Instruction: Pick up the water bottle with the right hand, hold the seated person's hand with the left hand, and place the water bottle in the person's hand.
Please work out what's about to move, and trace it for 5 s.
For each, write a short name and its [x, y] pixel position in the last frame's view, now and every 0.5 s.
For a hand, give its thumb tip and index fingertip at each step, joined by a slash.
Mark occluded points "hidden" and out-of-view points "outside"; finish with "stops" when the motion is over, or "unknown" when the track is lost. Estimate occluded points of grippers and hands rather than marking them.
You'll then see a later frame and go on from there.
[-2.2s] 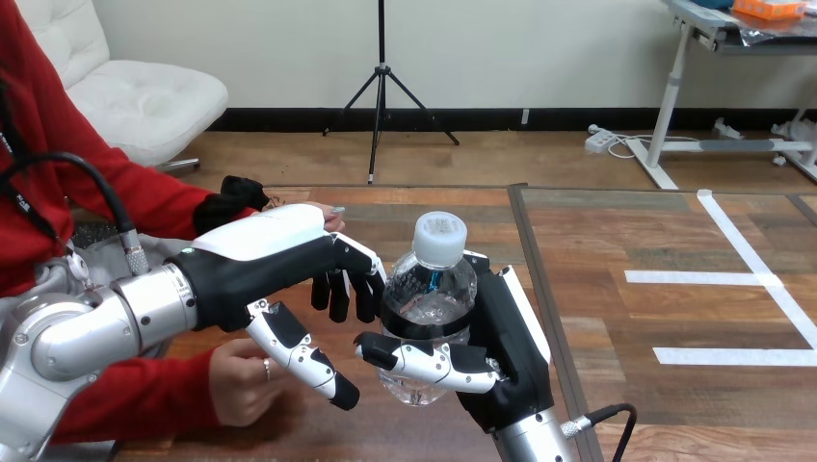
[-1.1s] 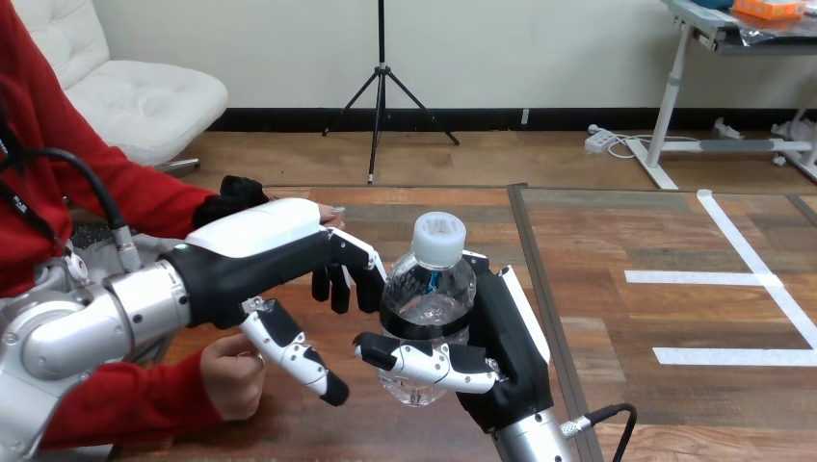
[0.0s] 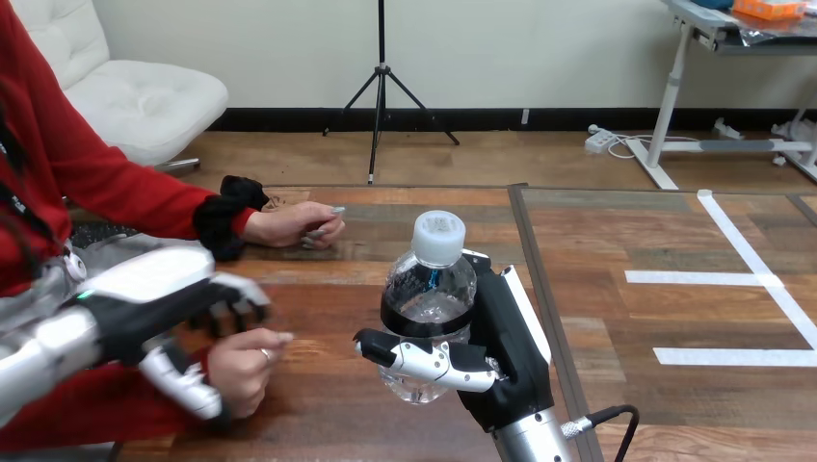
left robot hand: [221, 420]/[259, 322] [193, 436]/[214, 330] [186, 433]/[203, 324] [184, 425]/[199, 315] [183, 417]/[195, 305] [184, 410]/[203, 304] [185, 407]/[212, 311] [198, 404]/[224, 309] [211, 401]/[237, 306] [225, 405]/[251, 308] [235, 410]/[261, 313]
right robot hand: [357, 342]/[419, 269] [357, 341]/[420, 268] [357, 340]/[420, 268] [357, 340]/[419, 268] [356, 339]/[419, 268] [357, 337]/[420, 267] [359, 333]/[421, 267] [359, 332]/[423, 267] [360, 330]/[424, 266] stops
human hand (with ring) on the left: [291, 337]/[278, 355] [311, 346]/[293, 360] [321, 351]/[301, 364] [328, 355]/[307, 367] [334, 359]/[313, 370] [338, 350]/[318, 362] [342, 346]/[320, 359] [345, 340]/[325, 354] [349, 336]/[330, 350] [358, 339]/[341, 355] [365, 340]/[355, 363]

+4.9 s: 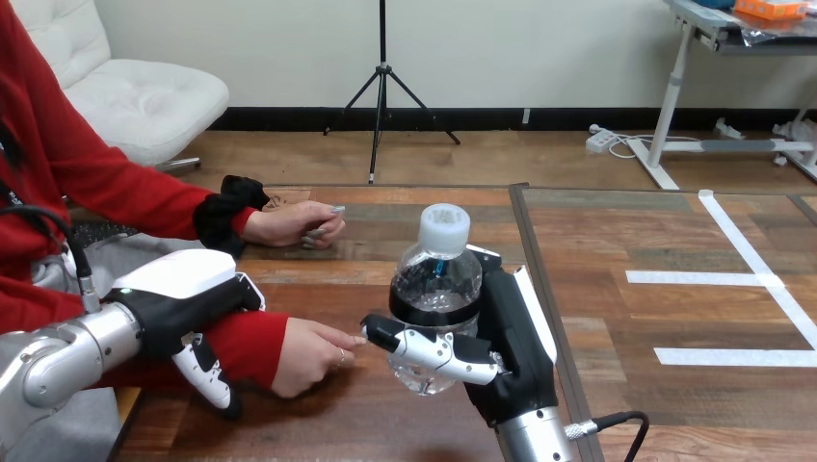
clear water bottle with white cap: [434, 304] [433, 298] [432, 292] [431, 286] [429, 296] [431, 312] [434, 322] [436, 322] [432, 325] [423, 330] [410, 338]
left robot hand: [234, 411]/[259, 314] [241, 408]/[266, 311] [248, 406]/[273, 309] [255, 403]/[280, 306] [260, 395]/[286, 299] [261, 388]/[287, 293] [262, 381]/[287, 286] [266, 371]/[290, 277] [270, 362]/[293, 269] [272, 359]/[295, 264] [273, 357]/[296, 261]
right robot hand: [364, 327]/[428, 265] [363, 320]/[426, 262] [363, 313]/[425, 259] [363, 306]/[424, 255] [363, 315]/[423, 266] [368, 329]/[424, 283] [373, 337]/[425, 293] [375, 337]/[426, 293] [371, 340]/[421, 297] [364, 350]/[411, 302] [350, 360]/[397, 309]
human hand (with ring) on the left: [364, 341]/[352, 360] [371, 337]/[366, 377] [378, 334]/[380, 394] [386, 331]/[393, 411] [386, 330]/[398, 402] [383, 310]/[398, 376] [385, 278]/[394, 339] [385, 258]/[406, 312] [387, 244]/[419, 294] [391, 239]/[428, 284] [394, 243]/[432, 282]

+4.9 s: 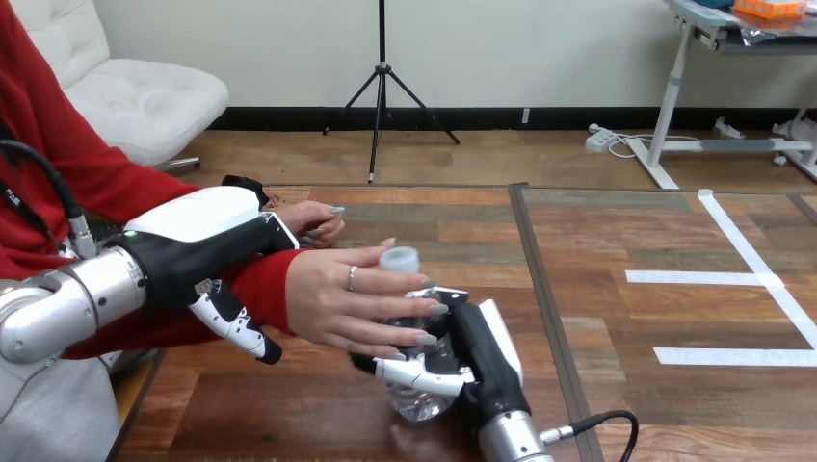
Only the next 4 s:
clear water bottle with white cap: [412, 337] [401, 343] [396, 347] [382, 348] [370, 348] [366, 337] [363, 330] [359, 322] [358, 315]
left robot hand: [273, 357]/[296, 262] [273, 356]/[296, 260] [271, 354]/[292, 258] [272, 353]/[293, 256] [274, 354]/[299, 255] [279, 346]/[301, 246] [282, 341]/[304, 242] [282, 339]/[307, 236] [287, 335]/[314, 229]
right robot hand: [352, 359]/[400, 308] [341, 368]/[388, 313] [333, 374]/[382, 315] [313, 381]/[366, 312] [297, 385]/[354, 310] [292, 375]/[350, 299] [289, 369]/[348, 293] [286, 368]/[346, 286] [287, 353]/[346, 281]
human hand (with ring) on the left: [394, 240]/[434, 282] [394, 255]/[424, 281] [394, 263]/[416, 282] [394, 257]/[413, 277] [387, 255]/[405, 273] [389, 242]/[404, 259] [389, 235]/[403, 250] [385, 231]/[403, 242] [377, 220]/[400, 224]

